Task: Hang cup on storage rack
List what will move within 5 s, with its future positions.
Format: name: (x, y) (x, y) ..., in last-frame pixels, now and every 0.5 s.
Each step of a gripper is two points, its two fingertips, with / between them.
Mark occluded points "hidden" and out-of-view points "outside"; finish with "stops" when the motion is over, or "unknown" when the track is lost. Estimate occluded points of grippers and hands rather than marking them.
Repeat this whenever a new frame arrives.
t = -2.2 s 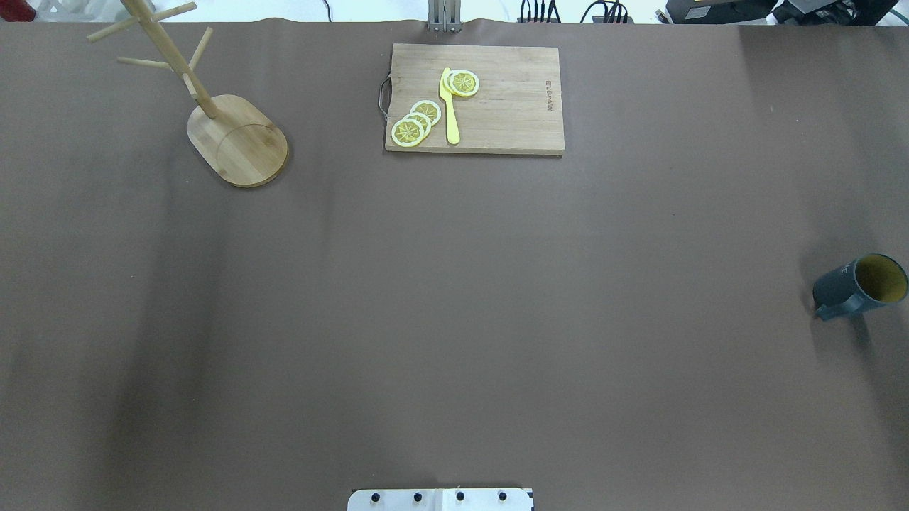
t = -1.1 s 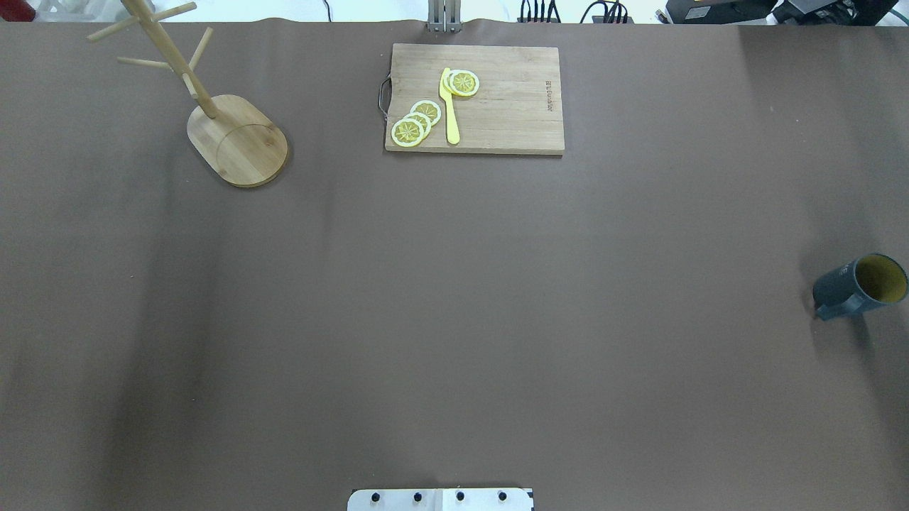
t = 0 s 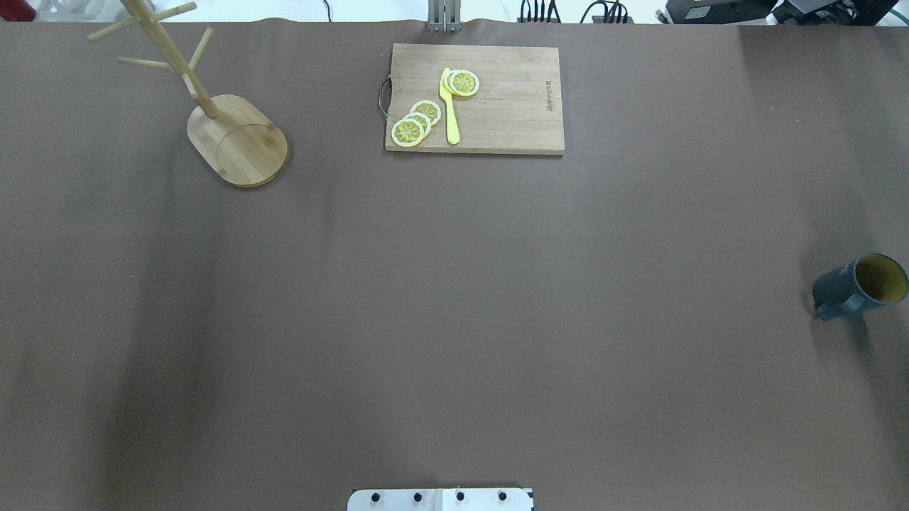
blue mug: (859, 287) (859, 287) (859, 287) (859, 287) (859, 287) (859, 287) (846, 277) (813, 266) (672, 271) (531, 276) (464, 282)
robot's right gripper: outside outside outside (906, 274)/outside (889, 286)/outside (882, 286)/outside (883, 279)/(885, 278) (847, 249)/(849, 248) (700, 234)/(702, 234) (542, 265)/(545, 264) (474, 279)/(476, 279)

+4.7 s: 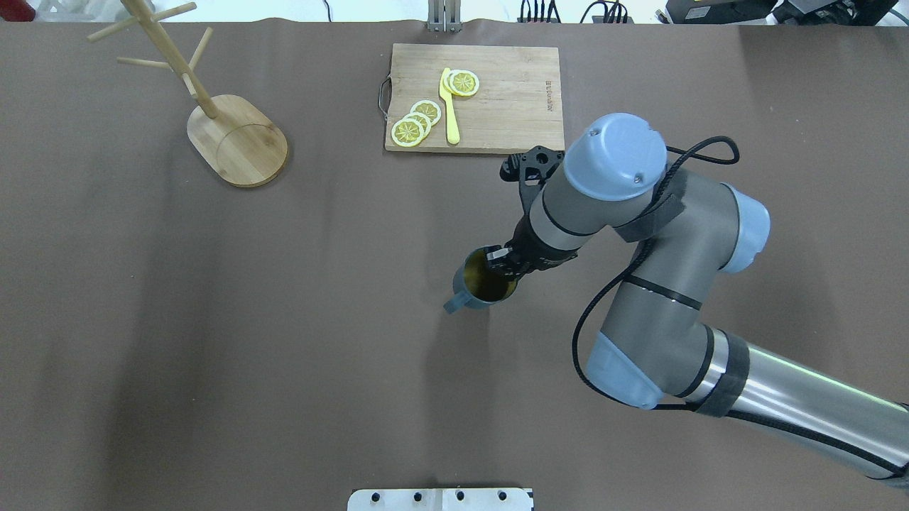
blue mug: (484, 278) (453, 283) (440, 282) stops
robot's left gripper: outside outside outside outside (93, 147)/(115, 172) (240, 157)/(266, 190) (314, 209)/(342, 242) (345, 244)/(372, 279) (371, 270)/(395, 303) (385, 274)/(405, 303) (393, 278)/(413, 307)
robot's right gripper: (513, 273)/(515, 272) (467, 281)/(469, 280) (451, 282)/(472, 279) (455, 247)/(511, 243) (558, 201)/(610, 195) (687, 181)/(736, 175) (824, 156)/(873, 154) (908, 148)/outside outside stops

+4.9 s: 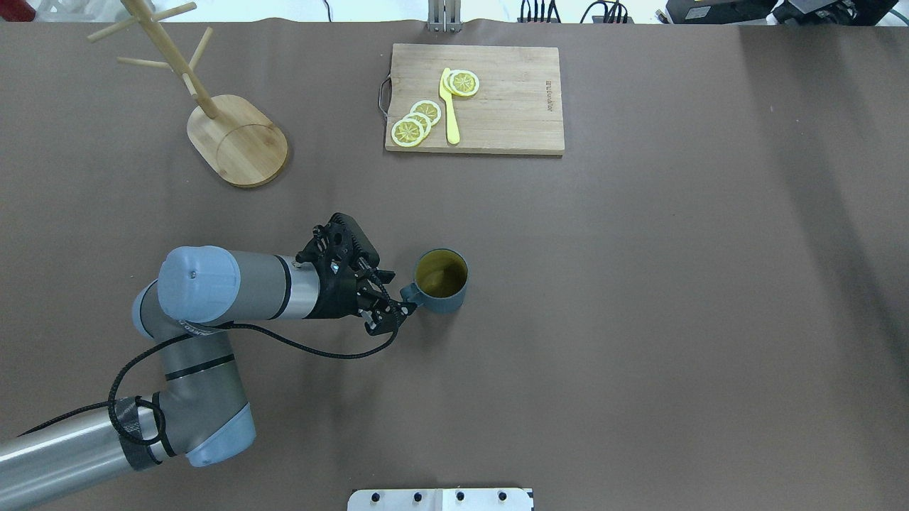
blue mug: (439, 281) (439, 281) (439, 281) (439, 281) (440, 274) (421, 235) (389, 175) (349, 122) (311, 87) (291, 54) (276, 24)
robot's left gripper: (392, 278)/(412, 307) (398, 277)/(417, 306) (404, 284)/(420, 310) (407, 289)/(418, 308) (413, 294)/(418, 304) (405, 274)/(411, 282) (375, 206)/(383, 212) (324, 146)/(331, 147) (289, 112)/(295, 108) (274, 79)/(276, 70) (261, 43)/(259, 30)

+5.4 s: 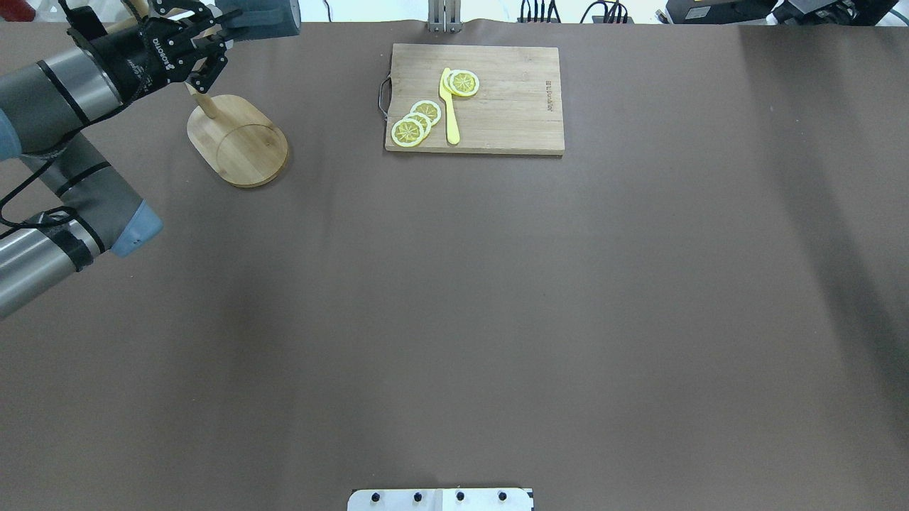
blue mug: (259, 11) (243, 5) (231, 10) (212, 21) (200, 25) (193, 26) stops
robot's left gripper: (245, 26)/(239, 12) (226, 11)/outside (214, 17)/(206, 3) (193, 36)/(184, 23) (184, 38)/(174, 25) (175, 39)/(165, 26) (172, 45)/(162, 32) (178, 59)/(147, 18) (173, 84)/(131, 26) (156, 104)/(126, 56) (68, 53)/(61, 22)

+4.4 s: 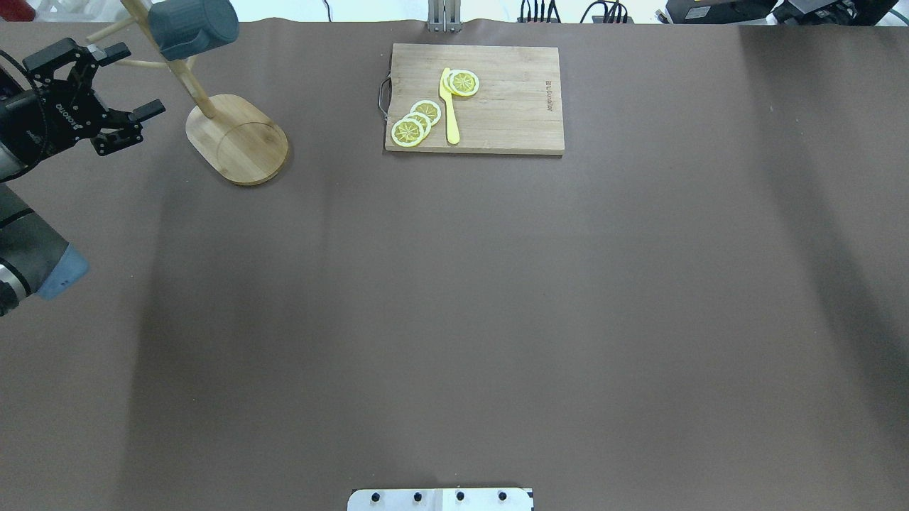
robot's left gripper: (162, 102)/(129, 51) (97, 73)/(83, 39) outside outside outside outside outside outside outside outside outside

